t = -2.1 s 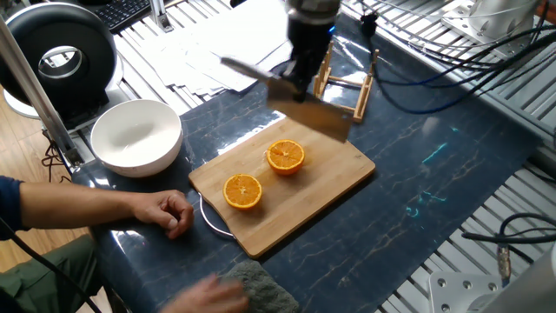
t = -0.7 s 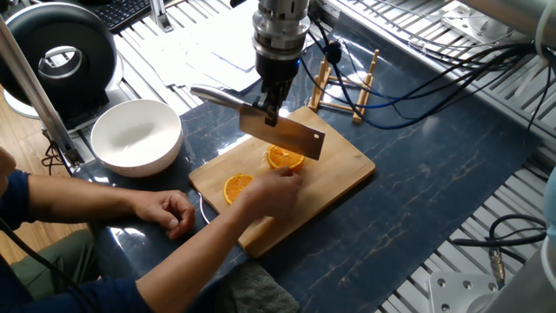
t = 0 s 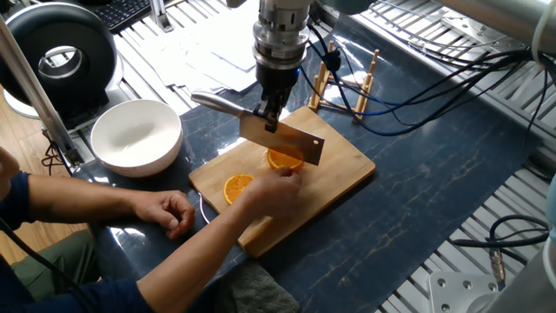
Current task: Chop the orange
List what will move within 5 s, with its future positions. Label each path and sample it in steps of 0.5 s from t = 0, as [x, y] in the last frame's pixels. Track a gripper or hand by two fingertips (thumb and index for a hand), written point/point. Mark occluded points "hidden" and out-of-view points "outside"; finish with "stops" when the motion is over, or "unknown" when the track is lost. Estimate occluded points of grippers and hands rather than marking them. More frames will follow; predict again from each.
steel cleaver: [268, 130] [270, 130] [274, 130] [279, 132] [281, 133] [282, 136] [281, 137] [279, 138] stops
gripper: [269, 131]/[269, 130] [270, 131]/[270, 131] [275, 131]/[275, 131] [280, 132]/[280, 132] [282, 134]/[283, 133] [282, 136]/[282, 135] [279, 137]/[280, 136] [279, 137]/[280, 137] [282, 138]/[282, 137] [287, 137]/[287, 137] [287, 137]/[287, 137]

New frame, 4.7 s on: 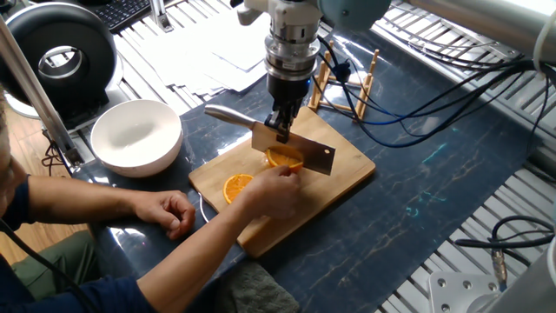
steel cleaver: [279, 141] [278, 142] [278, 142] [278, 143] [278, 143] [281, 140] [287, 133] stops
orange half: [285, 157] [285, 157] [285, 157] [285, 157] [285, 157] [288, 155] [293, 151] stops
hand on the right: [286, 169]/[295, 173] [286, 169]/[295, 173] [286, 169]/[295, 173] [286, 169]/[295, 173] [286, 169]/[295, 173] [286, 167]/[295, 173] [287, 164]/[295, 172] [287, 162]/[295, 170] [285, 161]/[295, 165] [282, 160]/[295, 160] [281, 162]/[293, 160]

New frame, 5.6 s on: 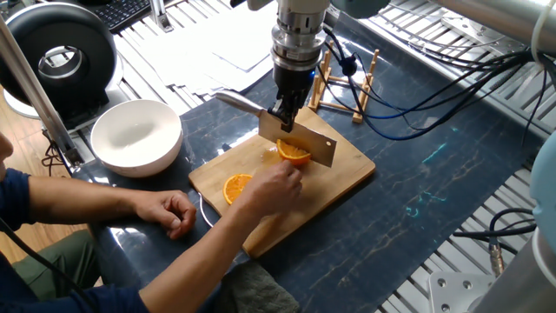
steel cleaver: [283, 129] [283, 130] [283, 132] [284, 132] [284, 132] [285, 132] [285, 132] [286, 132] [288, 135] [290, 137] [294, 137]
gripper: [286, 130]/[286, 130] [286, 132]/[286, 131] [285, 132]/[286, 131] [286, 131]/[286, 130] [290, 132]/[290, 132] [291, 133]/[292, 133] [295, 134]/[296, 133] [300, 135]/[300, 135] [298, 136]/[299, 136] [295, 135]/[295, 135] [301, 136]/[301, 135]

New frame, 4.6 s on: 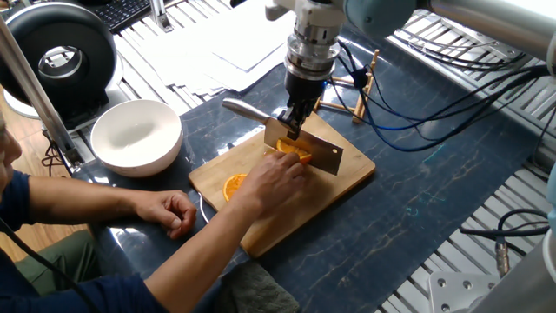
steel cleaver: [290, 137] [295, 137] [295, 135] [289, 131] [283, 128] [282, 128] [285, 129] [288, 130] [291, 131] [295, 133] [298, 134]
hand on the right: [274, 156]/[285, 153] [275, 156]/[287, 151] [276, 156]/[289, 151] [281, 157]/[297, 152] [283, 154]/[299, 149] [282, 162]/[295, 158] [247, 249]/[272, 251] [233, 283]/[263, 289] stops
gripper: [295, 136]/[295, 135] [301, 136]/[301, 136] [300, 135]/[300, 135] [289, 133]/[290, 132] [282, 129]/[282, 129] [282, 129]/[282, 128] [289, 132]/[290, 132] [298, 136]/[298, 135] [300, 137]/[300, 137] [303, 139]/[303, 139] [298, 133]/[298, 133]

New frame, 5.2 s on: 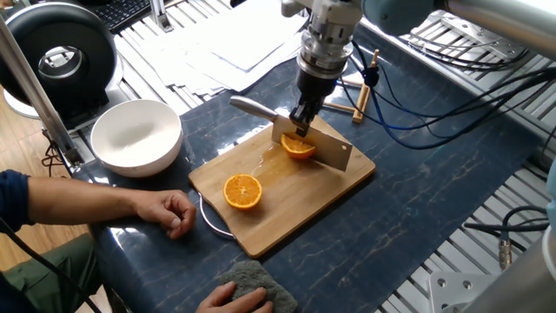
steel cleaver: [299, 134] [299, 134] [312, 127] [324, 114] [329, 97] [330, 86] [329, 84] [329, 82] [343, 63] [343, 55] [334, 63]
orange wedge: hidden hidden hidden hidden hidden hidden [298, 148] [296, 150] [294, 156] [275, 175] [269, 176]
hand on the right: [233, 283]/[263, 290] [233, 283]/[263, 290] [233, 283]/[263, 290] [238, 222]/[263, 231] [284, 150]/[303, 160] [301, 137]/[318, 147] [293, 142]/[317, 141] [278, 145]/[319, 136] [275, 155]/[319, 135] [253, 166]/[301, 161] [261, 151]/[302, 153]
gripper: [299, 135]/[299, 134] [297, 134]/[298, 134] [311, 127]/[311, 127] [323, 112]/[323, 112] [327, 92]/[327, 91] [327, 84]/[327, 84] [327, 82]/[327, 81] [330, 78]/[331, 78] [343, 60]/[344, 59] [339, 56]/[339, 55] [331, 64]/[331, 63]

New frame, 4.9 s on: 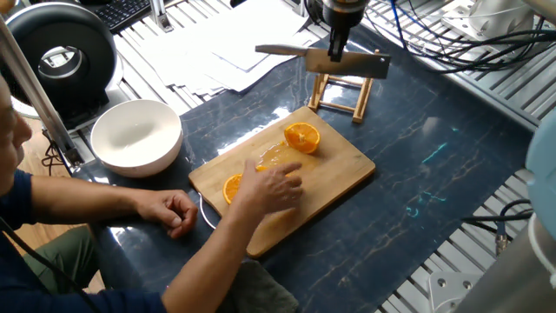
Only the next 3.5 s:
steel cleaver: [334, 61] [333, 72] [338, 79] [336, 84] [334, 88] stops
orange half: [301, 138] hidden [303, 135] [299, 138] [296, 141] [285, 148] [244, 169] [202, 190]
hand on the left: [180, 223]/[174, 236] [180, 223]/[176, 232] [181, 223]/[179, 230] [181, 223]/[178, 232] [181, 223]/[176, 233] [182, 221]/[177, 231] [185, 212]/[184, 211] [188, 203]/[192, 191]
hand on the right: [249, 161]/[300, 165] [297, 122]/[312, 118] [305, 122]/[319, 126] [297, 130]/[315, 132] [289, 139]/[311, 139] [275, 151]/[299, 149] [234, 178]/[259, 171] [193, 205]/[219, 194]
gripper: [334, 61]/[334, 60] [331, 70]/[331, 70] [338, 79]/[338, 78] [338, 87]/[339, 80] [335, 90]/[336, 81] [330, 97]/[331, 86] [332, 98]/[332, 87] [349, 83]/[349, 74]

